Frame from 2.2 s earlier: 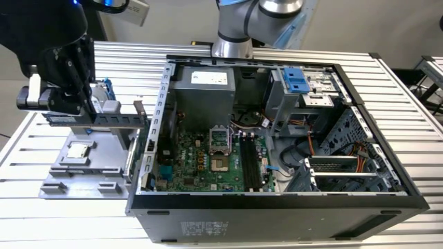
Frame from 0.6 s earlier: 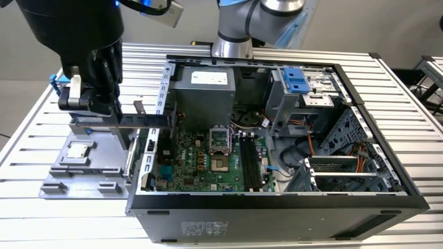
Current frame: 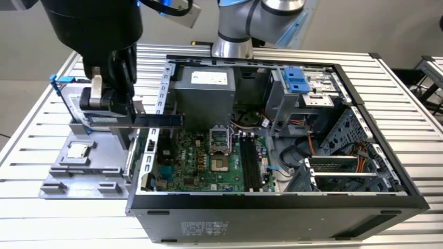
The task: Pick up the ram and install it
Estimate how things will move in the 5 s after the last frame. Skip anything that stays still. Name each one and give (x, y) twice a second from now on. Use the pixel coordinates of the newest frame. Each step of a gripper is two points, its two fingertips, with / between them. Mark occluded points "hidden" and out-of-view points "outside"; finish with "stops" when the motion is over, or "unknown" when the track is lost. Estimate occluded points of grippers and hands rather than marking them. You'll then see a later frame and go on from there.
blue RAM stick: (135, 120) (146, 121) (159, 121) (172, 121) (186, 121) (200, 121) (214, 121) (228, 121) (242, 121) (256, 122) (269, 122)
gripper: (128, 120)/(128, 120) (139, 120)/(139, 120) (151, 120)/(151, 120) (164, 121)/(164, 121) (178, 121)/(178, 121) (192, 121)/(192, 121) (206, 121)/(206, 121) (221, 121)/(221, 121) (235, 121)/(235, 121) (248, 121)/(248, 121) (260, 121)/(260, 121)

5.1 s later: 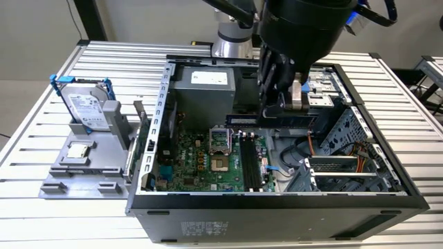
blue RAM stick: (271, 122) (279, 121) (284, 121) (283, 120) (282, 116) (281, 110) (280, 104) (279, 98) (278, 93) (276, 88) (275, 84)
gripper: (262, 121)/(262, 121) (272, 121)/(272, 121) (275, 121)/(275, 121) (275, 120)/(275, 120) (274, 116)/(274, 116) (274, 109)/(274, 109) (273, 103)/(273, 103) (272, 98)/(272, 98) (270, 92)/(270, 92) (269, 86)/(269, 86) (267, 81)/(267, 81)

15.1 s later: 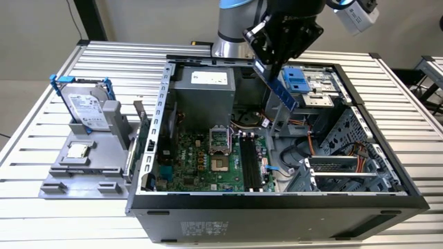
blue RAM stick: (275, 84) (275, 85) (275, 85) (275, 86) (275, 88) (276, 90) (276, 92) (276, 93) (275, 96) (275, 100) (274, 103)
gripper: (269, 78)/(269, 78) (269, 78)/(269, 78) (270, 78)/(270, 78) (270, 79)/(270, 79) (271, 81)/(271, 81) (271, 84)/(271, 84) (271, 85)/(271, 85) (272, 86)/(272, 86) (272, 90)/(272, 90) (272, 93)/(272, 93) (271, 96)/(271, 96)

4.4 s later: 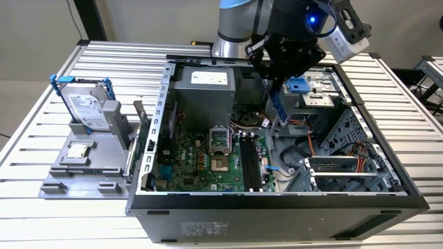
blue RAM stick: (275, 100) (274, 103) (274, 106) (273, 109) (273, 113) (272, 116) (270, 120) (269, 124) (268, 128) (267, 132) (266, 136)
gripper: (272, 92)/(272, 92) (271, 95)/(271, 95) (271, 97)/(271, 97) (270, 99)/(270, 99) (269, 103)/(269, 103) (268, 106)/(268, 106) (267, 109)/(267, 109) (266, 113)/(266, 113) (266, 117)/(266, 117) (265, 121)/(265, 121) (264, 124)/(264, 124)

